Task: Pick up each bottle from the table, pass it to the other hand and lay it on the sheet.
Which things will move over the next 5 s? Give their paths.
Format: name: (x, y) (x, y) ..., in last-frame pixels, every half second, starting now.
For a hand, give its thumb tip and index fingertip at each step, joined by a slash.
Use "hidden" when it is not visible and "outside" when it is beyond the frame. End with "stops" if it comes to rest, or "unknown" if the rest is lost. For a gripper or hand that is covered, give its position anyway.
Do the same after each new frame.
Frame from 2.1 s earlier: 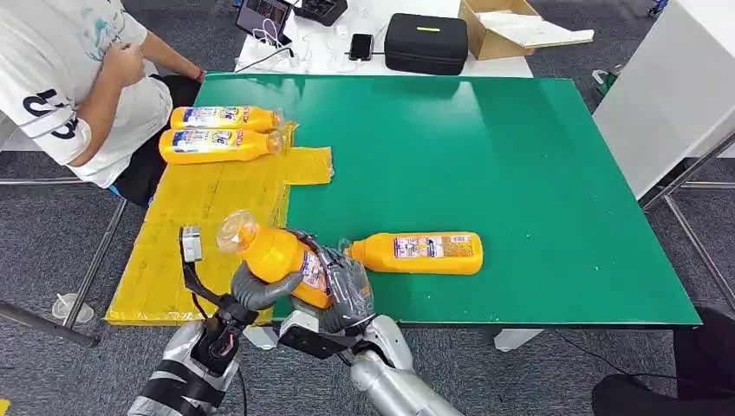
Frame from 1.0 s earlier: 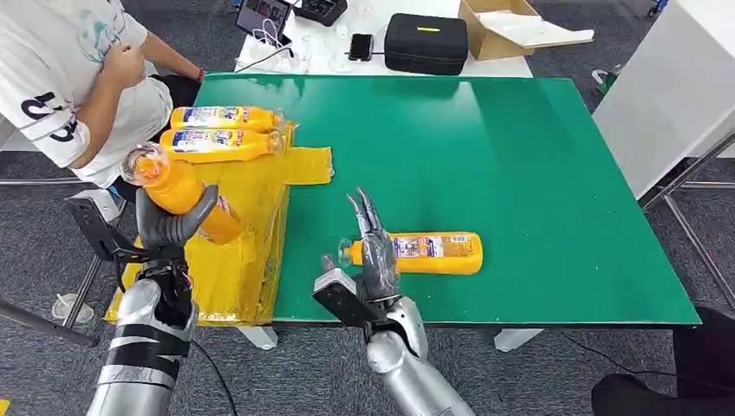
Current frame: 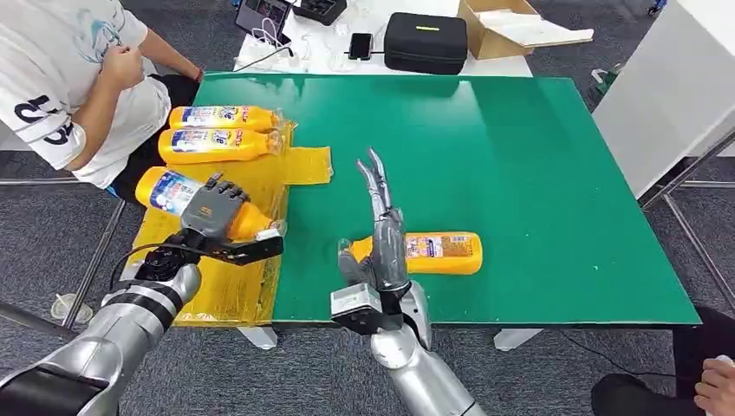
orange detergent bottle: (207, 205) (209, 216) (211, 228) (212, 239) (214, 242) (215, 218) (215, 177) stops
orange detergent bottle: (415, 253) (415, 253) (415, 253) (415, 253) (415, 253) (415, 253) (413, 246) (413, 245) (413, 245) (413, 242) (400, 232)
left robot hand: (227, 233)/(245, 194) (231, 243)/(246, 200) (234, 252)/(248, 206) (238, 262)/(249, 211) (220, 217)/(214, 181) (175, 217)/(138, 197) (180, 230)/(124, 202) (185, 233)/(128, 204) (191, 236)/(134, 206) (196, 239)/(140, 209) (209, 241)/(157, 212)
right robot hand: (343, 252)/(357, 161) (337, 254)/(348, 165) (331, 257)/(338, 169) (325, 260)/(328, 174) (310, 248)/(329, 181) (375, 245)/(394, 196) (396, 262)/(408, 207) (400, 268)/(404, 209) (416, 270)/(414, 213) (424, 266)/(423, 219) (415, 260)/(422, 218)
human hand on the left: (121, 47)/(136, 49) (123, 48)/(138, 51) (126, 49)/(140, 52) (129, 51)/(142, 54) (152, 112)/(158, 121) (172, 175)/(184, 175) (173, 130)/(182, 138) (158, 57)/(167, 62) (176, 40)/(188, 46) stops

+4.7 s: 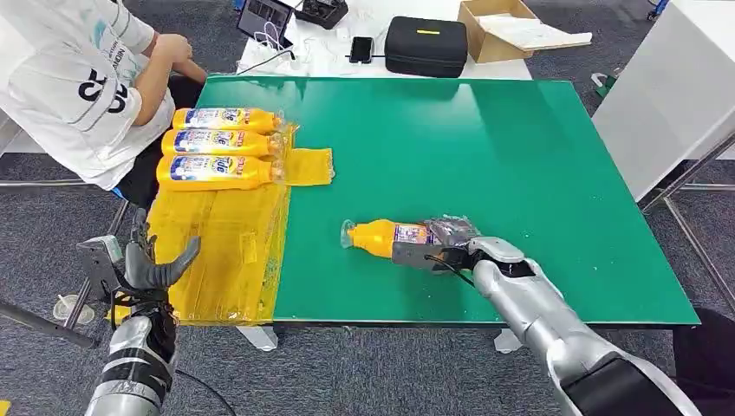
orange detergent bottle: (413, 240) (392, 226) (400, 219) (403, 215) (363, 234) (298, 260) (284, 263) (280, 261) (262, 239) (179, 191) (186, 198)
left robot hand: (197, 239)/(142, 210) (216, 242)/(167, 213) (259, 257)/(232, 209) (295, 269)/(285, 207) (304, 274)/(297, 206) (309, 277)/(305, 209) (303, 273)/(301, 223) (299, 267)/(296, 229) (280, 233)/(265, 201) (212, 188)/(168, 172) (210, 209)/(220, 171)
right robot hand: (425, 262)/(425, 222) (409, 259)/(420, 215) (410, 255)/(432, 208) (407, 254)/(437, 205) (369, 274)/(395, 225) (310, 300)/(326, 247) (296, 305)/(311, 250) (292, 307)/(308, 244) (291, 303)/(307, 231) (327, 267)/(349, 190) (370, 256)/(385, 174)
human hand on the left: (178, 37)/(189, 45) (181, 43)/(194, 49) (183, 45)/(197, 53) (185, 47)/(200, 56) (186, 49)/(200, 57) (164, 57)/(180, 64) (156, 66)/(173, 74) (153, 68)/(172, 75) (141, 59)/(158, 63) (189, 5)/(202, 1) (245, 31)/(261, 21)
human hand on the right: outside outside outside outside outside outside (209, 78)/(224, 74) (212, 75)/(228, 70) (224, 68)/(235, 62) (199, 84)/(210, 77) (195, 83)/(206, 77)

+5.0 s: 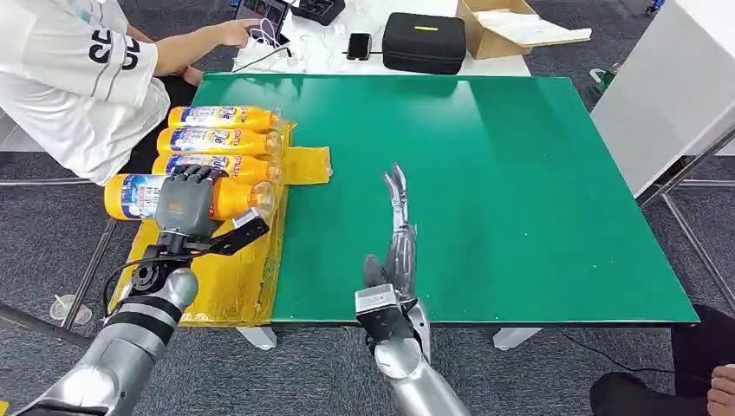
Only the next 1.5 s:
orange detergent bottle: (186, 198) (193, 227) (200, 242) (204, 247)
left robot hand: (210, 209)/(220, 171) (218, 240)/(230, 207) (229, 261)/(239, 217) (240, 274)/(247, 210)
right robot hand: (370, 256)/(385, 174) (366, 262)/(375, 177) (356, 266)/(360, 183) (345, 269)/(346, 188)

